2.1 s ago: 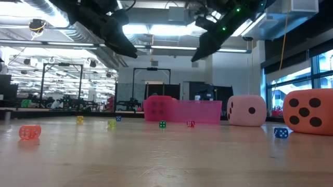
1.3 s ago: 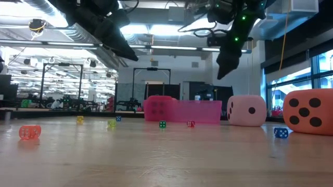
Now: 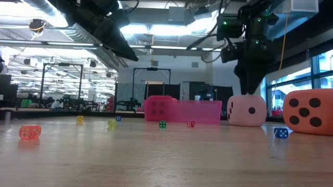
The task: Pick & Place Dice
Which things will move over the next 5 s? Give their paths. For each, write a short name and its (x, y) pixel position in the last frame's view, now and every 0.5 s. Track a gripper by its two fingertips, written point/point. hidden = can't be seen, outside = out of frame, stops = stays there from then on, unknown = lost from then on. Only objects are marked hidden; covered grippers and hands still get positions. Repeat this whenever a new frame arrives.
large light pink foam die: (247, 111) (245, 110) (243, 109) (243, 109) (242, 108) (243, 108) (239, 103) (210, 86) (190, 83) (193, 102) (192, 108)
robot's right gripper: (251, 94)/(244, 96) (250, 102)/(243, 100) (247, 102)/(241, 99) (245, 101)/(241, 99) (244, 97)/(241, 96) (245, 97)/(244, 96) (248, 90)/(246, 90) (214, 70)/(213, 70) (193, 70)/(193, 69) (197, 95)/(197, 93) (191, 99)/(192, 96)

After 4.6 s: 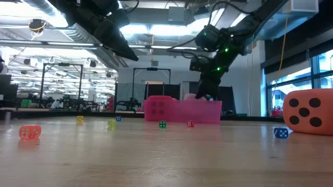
robot's right gripper: (197, 97)/(197, 96) (190, 100)/(192, 96) (189, 94)/(192, 87) (201, 104)/(203, 99) (201, 105)/(203, 104) (210, 91)/(211, 90) (237, 87)/(243, 88) (267, 91)/(280, 90) (277, 87)/(293, 90) (288, 85)/(304, 88) (275, 85)/(297, 88)

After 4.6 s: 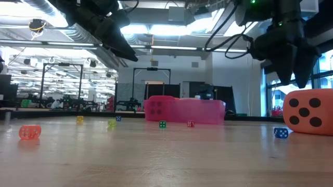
large orange foam die: (314, 112) (314, 112) (314, 112) (314, 112) (315, 112) (287, 92) (250, 86) (213, 85) (190, 86) (188, 91) (186, 96)
robot's left gripper: (136, 60)/(134, 55) (136, 60)/(134, 55) (136, 60)/(134, 55) (136, 60)/(134, 55) (136, 60)/(134, 55) (136, 60)/(134, 55) (136, 60)/(134, 55) (136, 60)/(134, 55) (136, 60)/(134, 55) (143, 50)/(144, 42) (152, 44)/(154, 37)
robot's right gripper: (287, 85)/(304, 88) (278, 85)/(299, 88) (301, 82)/(330, 84) (310, 92)/outside (312, 103)/outside (284, 89)/(310, 93) (216, 51)/(230, 55) (198, 78)/(204, 78) (189, 77)/(193, 78) (188, 84)/(193, 86) (188, 93)/(193, 94)

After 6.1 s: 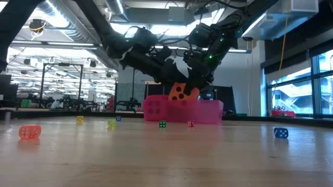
large light pink foam die: (188, 110) (187, 110) (185, 110) (185, 110) (185, 110) (184, 110) (179, 110) (175, 110) (172, 110) stops
large orange foam die: (184, 97) (184, 100) (178, 101) (178, 100) (178, 100) (177, 101) (172, 103) (168, 105) (164, 107) (163, 108) (162, 109)
translucent pink bin: (183, 112) (183, 112) (180, 111) (180, 111) (180, 111) (178, 111) (173, 111) (168, 111) (165, 111) stops
large red foam die: (158, 108) (159, 108) (156, 107) (156, 107) (156, 107) (153, 107) (148, 107) (143, 107) (140, 108) stops
robot's left gripper: (180, 85)/(187, 83) (177, 87)/(184, 86) (178, 87)/(185, 88) (175, 91)/(181, 93) (172, 94)/(178, 96) (170, 97)/(176, 100) (168, 101)/(173, 104) (166, 102)/(171, 106) (163, 90)/(169, 93) (163, 88)/(171, 89) (154, 72)/(161, 72)
robot's right gripper: (184, 92)/(190, 94) (183, 94)/(189, 96) (177, 94)/(184, 96) (177, 95)/(183, 96) (177, 93)/(183, 94) (177, 91)/(183, 92) (178, 91)/(183, 92) (178, 91)/(183, 90) (180, 93)/(185, 92) (177, 91)/(182, 90) (191, 78)/(194, 78)

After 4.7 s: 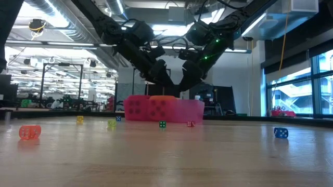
small blue die: (119, 118) (119, 118) (119, 118) (119, 118) (119, 118) (119, 118) (119, 118) (119, 118) (119, 118) (126, 112) (156, 86)
robot's left gripper: (162, 86)/(170, 87) (145, 63)/(151, 61) (125, 77)/(130, 72) (122, 81)/(129, 77) (115, 82)/(125, 82) (109, 107)/(111, 111) (114, 118)/(115, 121) (114, 118)/(114, 120) (118, 117)/(118, 117) (124, 113)/(124, 113) (156, 76)/(156, 75)
robot's right gripper: (178, 92)/(183, 91) (198, 63)/(200, 66) (213, 74)/(213, 82) (210, 82)/(210, 89) (209, 101)/(208, 105) stops

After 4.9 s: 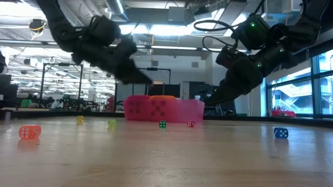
small blue die: (151, 84) (175, 94) (189, 99) hidden hidden hidden hidden hidden hidden hidden hidden
robot's left gripper: (150, 84)/(150, 83) (185, 74)/(185, 74) (184, 100)/(185, 101) (185, 97)/(186, 100) (181, 91)/(183, 93) (181, 94)/(183, 95) (182, 96)/(184, 97) (177, 82)/(179, 82) (149, 70)/(150, 69) (137, 77)/(139, 77) (137, 77)/(138, 77)
robot's right gripper: (209, 103)/(207, 105) (207, 101)/(206, 104) (207, 101)/(206, 104) (207, 101)/(206, 104) (207, 101)/(206, 104) (207, 101)/(206, 104) (207, 101)/(206, 104) (205, 98)/(204, 101) (187, 111)/(186, 112) (186, 130)/(185, 128) (190, 133)/(189, 131)

